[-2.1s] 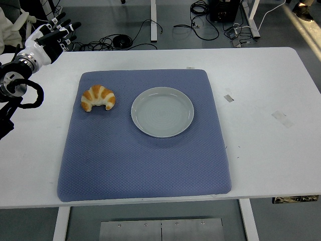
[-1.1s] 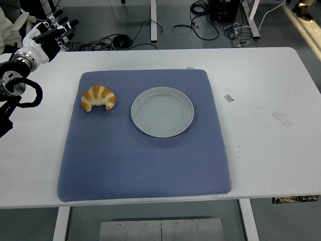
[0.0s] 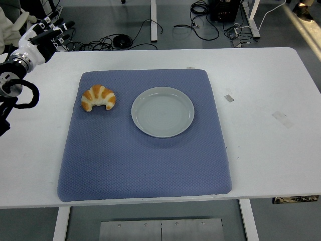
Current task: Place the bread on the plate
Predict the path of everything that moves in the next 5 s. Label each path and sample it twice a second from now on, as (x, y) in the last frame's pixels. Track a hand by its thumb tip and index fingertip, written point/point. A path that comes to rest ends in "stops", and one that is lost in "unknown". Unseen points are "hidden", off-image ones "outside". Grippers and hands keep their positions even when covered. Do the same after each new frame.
black and white robot hand: (74, 23)/(58, 12) (77, 40)/(62, 21) (79, 47)/(65, 26) (77, 45)/(63, 23) (76, 51)/(65, 28) (76, 66)/(72, 39) (82, 74)/(81, 45) (86, 83)/(89, 55) (91, 92)/(95, 63) (99, 96)/(103, 68) (98, 99)/(102, 72)

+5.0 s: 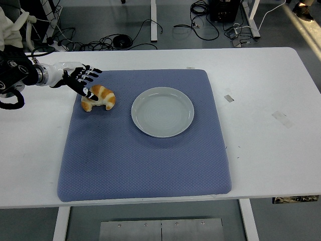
croissant bread: (98, 97) (98, 97) (98, 97) (98, 97) (98, 97) (98, 97) (98, 97) (98, 97) (98, 97) (98, 95) (103, 89)
black and white robot hand: (98, 99)/(102, 72) (95, 96)/(99, 68) (99, 87)/(101, 59) (84, 86)/(87, 58) (90, 87)/(92, 60) (92, 91)/(93, 62) (95, 101)/(101, 71) (94, 100)/(100, 70) (97, 103)/(103, 76) (100, 98)/(106, 80) (106, 89)/(111, 79)

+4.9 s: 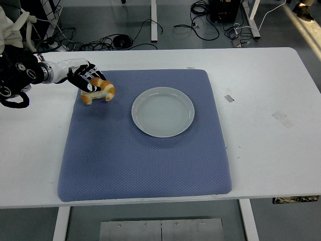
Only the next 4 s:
croissant bread: (98, 90) (124, 86) (157, 93) (161, 104) (161, 106) stops
black and white robot hand: (100, 89)/(105, 80) (127, 85)/(132, 76) (159, 93)/(166, 84) (164, 104)/(172, 95) (165, 106)/(172, 97) (165, 107)/(173, 95) (162, 109)/(174, 86) (151, 78)/(157, 44) (118, 58)/(116, 25)

